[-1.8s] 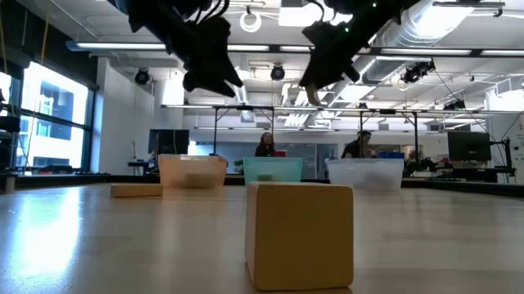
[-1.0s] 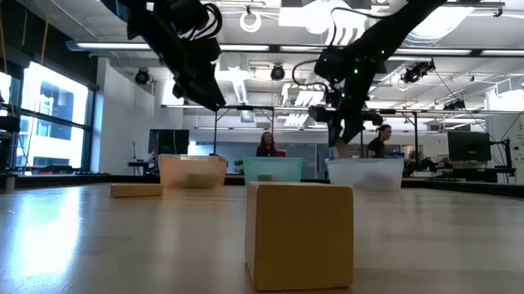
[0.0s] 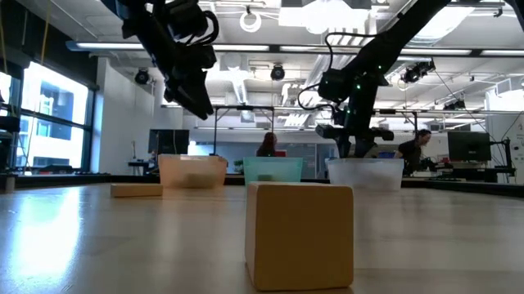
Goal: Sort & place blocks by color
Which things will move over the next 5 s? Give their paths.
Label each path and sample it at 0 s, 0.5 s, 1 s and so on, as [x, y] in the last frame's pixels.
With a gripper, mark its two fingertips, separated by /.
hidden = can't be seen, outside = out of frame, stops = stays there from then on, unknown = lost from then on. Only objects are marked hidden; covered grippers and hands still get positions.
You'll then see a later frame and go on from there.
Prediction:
flat orange rectangular block: [137, 190] [137, 190] [137, 190] [137, 190] [137, 190] [137, 190] [137, 190] [138, 190] [153, 175] [189, 125] [217, 62]
robot's left gripper: [206, 119]/[211, 115] [183, 130]/[190, 125] [174, 130]/[185, 123] [166, 149]/[177, 143] [149, 162]/[161, 157] [128, 176]/[139, 174] [128, 187]/[139, 186] [125, 198]/[132, 200] [141, 187]/[142, 184] [187, 144]/[188, 135] [213, 66]/[211, 53]
robot's right gripper: [344, 166]/[353, 166] [339, 160]/[355, 160] [325, 133]/[339, 135] [323, 131]/[337, 132] [322, 130]/[334, 131] [320, 129]/[332, 130] [319, 129]/[332, 130] [319, 129]/[331, 130] [307, 123]/[318, 129] [265, 81]/[271, 97] [244, 29]/[240, 48]

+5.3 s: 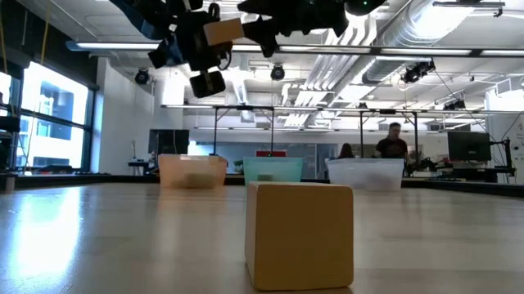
flat orange rectangular block: [224, 31] [231, 7] [233, 7] [249, 63] [271, 105] [274, 134] [269, 148] hidden hidden hidden hidden
robot's left gripper: [222, 44]/[219, 30] [231, 17]/[226, 5] [235, 21]/[228, 4] [251, 58]/[247, 38] [247, 82]/[248, 67] [248, 88]/[251, 77] [248, 90]/[251, 80] [232, 112]/[237, 103] [219, 107]/[224, 100] [217, 95]/[222, 87] [219, 95]/[222, 88]
robot's right gripper: [238, 9]/[232, 28] outside/[231, 16] outside/[233, 3] [245, 55]/[245, 58] [268, 99]/[270, 100] [274, 133]/[276, 133] [263, 146]/[266, 147] [261, 140]/[270, 147] [276, 115]/[282, 125] [302, 126]/[296, 130] [318, 150]/[306, 151]

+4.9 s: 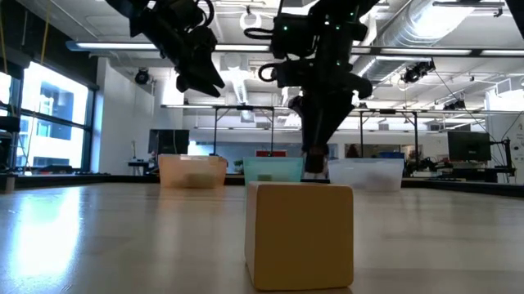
flat grey-green block: hidden hidden hidden hidden hidden [256, 142] [248, 127] [236, 105] [232, 101] stops
robot's left gripper: [218, 95]/[222, 88] [218, 96]/[222, 88] [218, 96]/[222, 90] [217, 97]/[221, 90] [217, 97]/[221, 90] [212, 99]/[217, 93] [208, 100]/[214, 91] [209, 97]/[218, 83] [212, 96]/[222, 82] [219, 106]/[228, 92] [227, 100]/[230, 95]
robot's right gripper: [320, 147]/[308, 149] [319, 172]/[305, 171] [329, 195]/[314, 191] [327, 196]/[315, 194] [323, 195]/[316, 194] [286, 167]/[282, 166] [260, 132]/[260, 132] [245, 112]/[247, 111] [243, 110]/[245, 109] stops

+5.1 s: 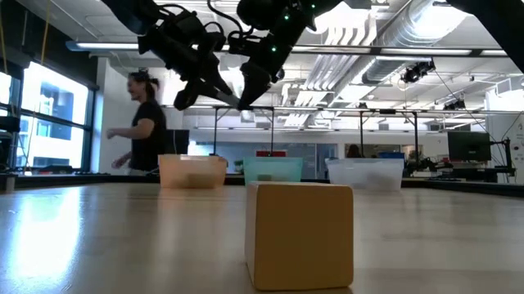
flat grey-green block: [230, 100] [219, 114] [192, 131] [190, 152] [190, 162] hidden hidden hidden hidden hidden hidden
robot's left gripper: [227, 99]/[229, 96] [217, 111]/[218, 109] [189, 126]/[191, 125] [188, 146]/[190, 146] [189, 153]/[193, 152] [186, 130]/[193, 130] [186, 98]/[192, 94] [164, 61]/[170, 51] [139, 54]/[145, 40] [90, 70]/[94, 55] [20, 60]/[18, 34]
robot's right gripper: [240, 108]/[242, 106] [243, 111]/[248, 108] [245, 110]/[254, 108] [241, 109]/[252, 110] [240, 109]/[252, 111] [237, 107]/[249, 112] [239, 100]/[251, 110] [248, 68]/[252, 91] [263, 9]/[250, 49] [259, 11]/[252, 48] [254, 23]/[249, 54]

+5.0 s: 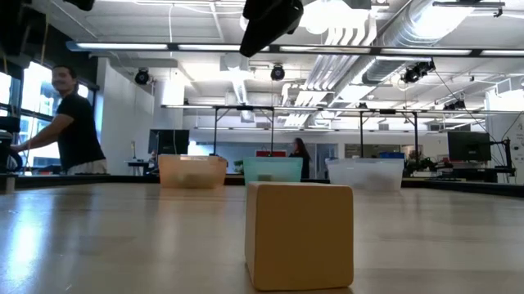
natural wood rectangular block: hidden hidden hidden hidden hidden [3, 112] [79, 70] [135, 60] [167, 60] [187, 50] [193, 46]
robot's left gripper: [20, 60]/[18, 34] outside outside outside outside outside [76, 99]/[65, 89] [137, 82]/[132, 74] [169, 81]/[166, 76] [189, 71]/[186, 66] [198, 63]/[194, 57]
robot's right gripper: [254, 23]/[249, 54] [252, 34]/[249, 60] [264, 44]/[259, 68] [265, 45]/[260, 68] [268, 47]/[263, 70] [245, 44]/[245, 69] [221, 53]/[225, 74] [190, 40]/[197, 63] [179, 17]/[186, 40] [181, 23]/[189, 44] [186, 34]/[191, 45]

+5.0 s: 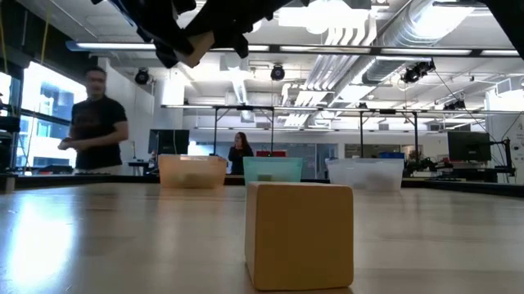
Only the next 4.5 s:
natural wood rectangular block: [193, 46] [208, 63] [266, 108] [313, 120] [340, 130] [353, 145] hidden hidden hidden hidden
robot's left gripper: [198, 63]/[194, 57] [201, 73]/[198, 65] [198, 84]/[199, 79] [192, 90]/[195, 86] [190, 91]/[194, 88] [189, 91]/[193, 88] [188, 92]/[192, 90] [186, 92]/[191, 91] [186, 92]/[191, 91] [179, 98]/[183, 96]
robot's right gripper: [186, 34]/[191, 45] [198, 52]/[202, 60] [256, 105]/[261, 108] [309, 125]/[313, 124] [334, 132]/[339, 130] [350, 153]/[356, 152] [353, 161]/[363, 158] [334, 135]/[346, 137] [318, 118]/[328, 123] [312, 94]/[318, 106]

